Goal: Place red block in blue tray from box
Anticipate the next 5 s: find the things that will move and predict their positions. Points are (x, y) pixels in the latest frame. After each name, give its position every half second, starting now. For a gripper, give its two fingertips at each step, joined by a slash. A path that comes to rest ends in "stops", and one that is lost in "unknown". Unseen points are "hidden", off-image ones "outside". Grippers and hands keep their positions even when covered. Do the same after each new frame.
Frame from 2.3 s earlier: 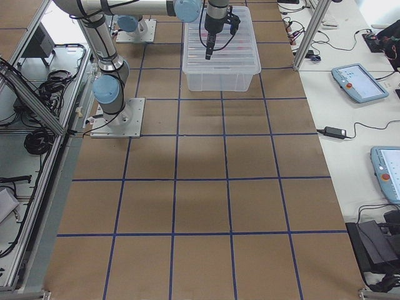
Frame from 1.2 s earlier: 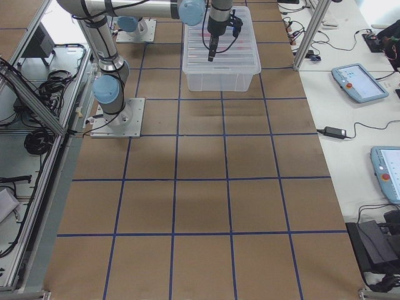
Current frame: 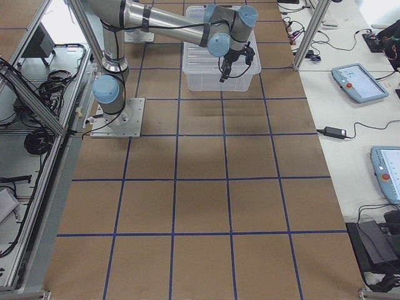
clear plastic box lid: (221, 39) (221, 42) (221, 44) (222, 52) (222, 59) (222, 63) stops
right gripper: (221, 82)/(223, 79) (223, 87)/(224, 84) (224, 92)/(225, 88) (227, 101)/(228, 98) (228, 110)/(230, 107) (229, 115)/(230, 111) (229, 115)/(230, 112) (229, 114)/(231, 111) (229, 110)/(230, 107) (229, 105)/(230, 102) (228, 100)/(229, 97)

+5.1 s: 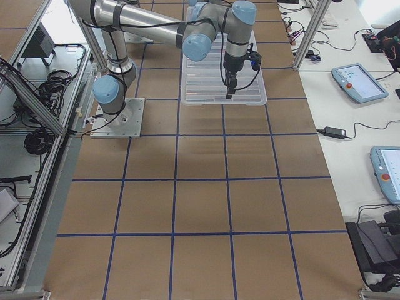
right gripper: (228, 99)/(229, 96) (228, 100)/(230, 97) (229, 101)/(230, 98) (229, 101)/(230, 98) (229, 102)/(230, 98) (229, 102)/(231, 99) (231, 104)/(232, 101) (231, 107)/(232, 104) (230, 113)/(231, 110) (228, 119)/(229, 116) (227, 120)/(229, 117)

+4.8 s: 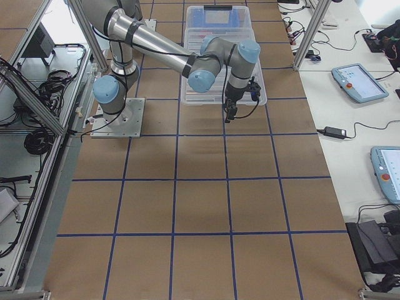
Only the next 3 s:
clear plastic box lid: (223, 66) (222, 59) (222, 51) (221, 46) (221, 40) stops
right gripper: (227, 123)/(228, 120) (228, 113)/(230, 110) (230, 103)/(231, 100) (230, 96)/(231, 93) (229, 89)/(231, 85) (232, 84)/(233, 81) (234, 81)/(235, 78)

